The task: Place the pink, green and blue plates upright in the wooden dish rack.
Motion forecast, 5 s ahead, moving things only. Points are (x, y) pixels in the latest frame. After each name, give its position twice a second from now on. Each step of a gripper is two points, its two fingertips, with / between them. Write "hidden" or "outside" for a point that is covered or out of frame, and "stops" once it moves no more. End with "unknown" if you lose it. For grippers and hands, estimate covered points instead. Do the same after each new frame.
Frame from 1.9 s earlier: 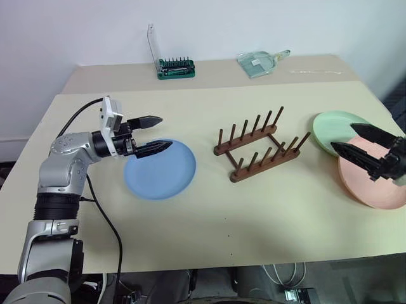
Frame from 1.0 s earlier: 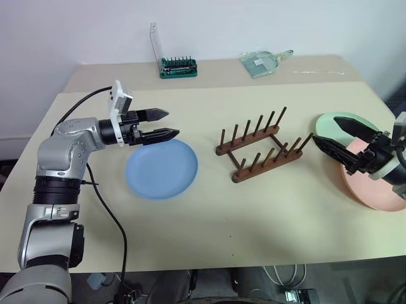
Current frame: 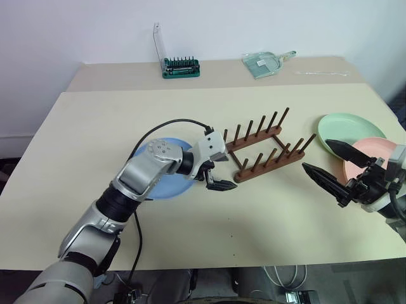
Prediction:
wooden dish rack: (265, 148) (265, 148) (267, 148) (279, 154) (285, 160) (284, 161) (284, 161) (284, 161) (284, 161) (279, 150) (271, 138)
left gripper: (229, 159)/(238, 186) (236, 161)/(245, 187) (242, 164)/(249, 182) (247, 169)/(252, 184) (249, 170)/(252, 187) (247, 162)/(249, 185) (249, 136)/(252, 147) (258, 186)/(259, 189) (263, 192)/(263, 196) (262, 175)/(262, 178) (254, 161)/(254, 165)
right gripper: (302, 163)/(325, 141) (303, 161)/(327, 139) (305, 160)/(332, 138) (309, 156)/(337, 133) (312, 152)/(340, 130) (311, 153)/(339, 131) (316, 151)/(327, 141) (319, 179)/(321, 176) (312, 188)/(314, 186) (300, 173)/(301, 170) (287, 158)/(289, 156)

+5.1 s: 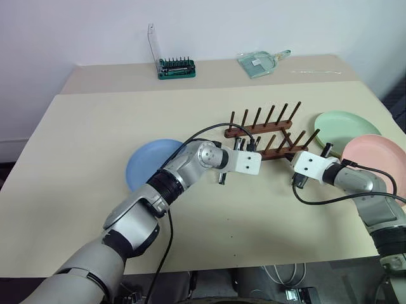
pink plate: (381, 172) (381, 172) (381, 172) (381, 172) (381, 172) (381, 171) (383, 172) (377, 170) (375, 155) (353, 111) (337, 79)
left gripper: (252, 159)/(252, 162) (249, 156)/(249, 159) (244, 141)/(244, 156) (235, 120)/(237, 149) (225, 120)/(224, 150) (225, 118)/(225, 148) (224, 118)/(224, 148) (224, 118)/(224, 147) (224, 117)/(225, 145) (220, 113)/(222, 141) (215, 112)/(219, 141)
right gripper: (284, 156)/(286, 154) (282, 160)/(284, 158) (306, 168)/(320, 158) (336, 178)/(366, 158) (334, 191)/(356, 182) (347, 187)/(350, 185) (341, 177)/(361, 167) (344, 186)/(348, 184) (350, 167)/(355, 164) (356, 113)/(360, 112) (362, 73)/(365, 72)

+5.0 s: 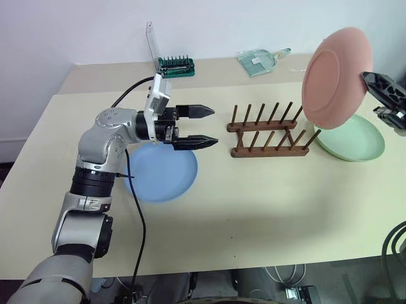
pink plate: (337, 79) (324, 103) (315, 111) (313, 109) (309, 108) (306, 107) (308, 108) stops
green plate: (350, 136) (344, 133) (346, 134) (346, 134) (341, 132) (338, 130) (332, 97) (326, 64) (297, 65) (293, 74) (291, 84)
left gripper: (215, 112)/(219, 141) (215, 109)/(219, 137) (215, 110)/(219, 138) (216, 110)/(219, 139) (224, 111)/(226, 142) (220, 112)/(224, 143) stops
right gripper: (362, 73)/(365, 72) (348, 93)/(353, 92) (339, 92)/(348, 85) (365, 88)/(379, 83) (342, 158)/(364, 138) (318, 160)/(334, 147) (330, 112)/(342, 103) (342, 64)/(350, 59) (322, 56)/(327, 54) (309, 67)/(313, 66) (303, 77)/(306, 76)

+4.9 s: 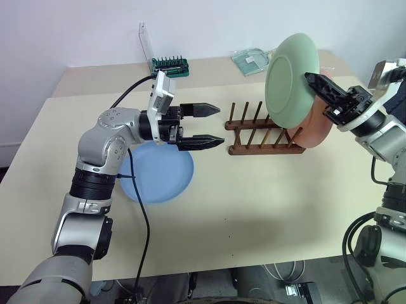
pink plate: (310, 108) (316, 108) (322, 109) stops
green plate: (292, 80) (285, 98) (281, 108) (280, 108) (278, 107) stops
blue plate: (157, 172) (157, 172) (157, 172) (157, 172) (155, 172) (153, 172) (155, 169) (156, 123) (173, 54) (205, 31) (221, 24)
left gripper: (221, 110)/(225, 140) (221, 110)/(225, 140) (218, 109)/(223, 139) (207, 109)/(213, 136) (135, 123)/(147, 141) (123, 152)/(134, 153) (130, 158)/(136, 155) (129, 122)/(132, 119) (141, 70)/(141, 66) (164, 47)/(162, 42) (168, 37)/(167, 32)
right gripper: (304, 74)/(308, 73) (295, 91)/(299, 89) (302, 81)/(311, 77) (319, 68)/(322, 48) (271, 140)/(269, 109) (251, 155)/(251, 122) (249, 153)/(251, 121) (248, 149)/(254, 117) (230, 129)/(235, 93) (217, 103)/(220, 66) (218, 91)/(219, 61)

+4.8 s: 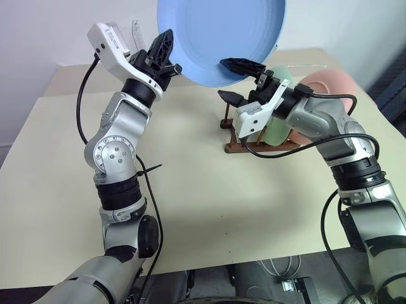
pink plate: (322, 107) (322, 107) (323, 108) (322, 107) (319, 106) (318, 105) (318, 105) (318, 106) (316, 105) (311, 104) (307, 103)
blue plate: (221, 24) hidden hidden hidden (258, 55) (249, 83) (244, 99) (241, 107) stops
left gripper: (173, 34)/(171, 29) (159, 42)/(160, 37) (146, 50)/(149, 46) (150, 81)/(163, 95) (165, 112)/(175, 141) (168, 110)/(177, 139) (169, 108)/(178, 137) (170, 107)/(179, 136) (176, 106)/(185, 135) (180, 105)/(189, 135) (181, 106)/(189, 135)
right gripper: (218, 91)/(219, 61) outside outside outside (266, 32)/(271, 31) (254, 59)/(258, 59) (250, 62)/(257, 62) (293, 23)/(306, 23) (353, 62)/(365, 55) (377, 80)/(387, 71) (382, 42)/(393, 37)

